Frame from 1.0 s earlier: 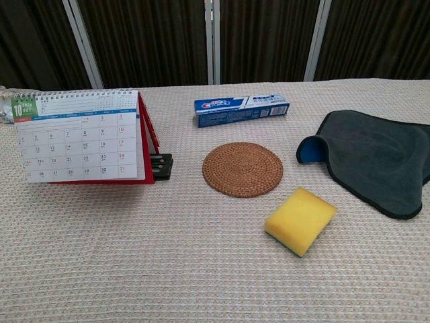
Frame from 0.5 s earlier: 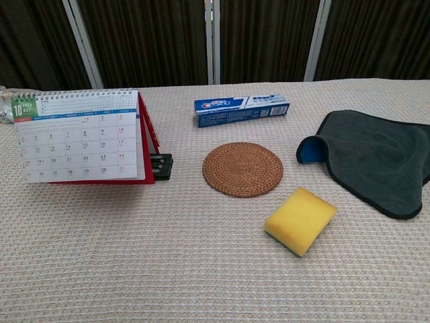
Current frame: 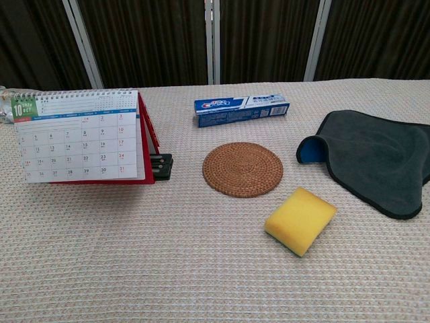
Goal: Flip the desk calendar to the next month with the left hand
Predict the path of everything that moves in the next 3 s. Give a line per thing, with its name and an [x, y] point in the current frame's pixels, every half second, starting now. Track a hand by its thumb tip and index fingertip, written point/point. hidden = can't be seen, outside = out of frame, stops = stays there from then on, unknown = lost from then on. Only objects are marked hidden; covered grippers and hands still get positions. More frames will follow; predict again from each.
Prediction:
desk calendar: [86, 137] [86, 137] [86, 137] [86, 137] [86, 135] [85, 122] [86, 134]
left robot hand: outside outside outside [6, 195]/[42, 165] [30, 167]/[70, 136] [31, 102]/[65, 62] [19, 137]/[46, 68]

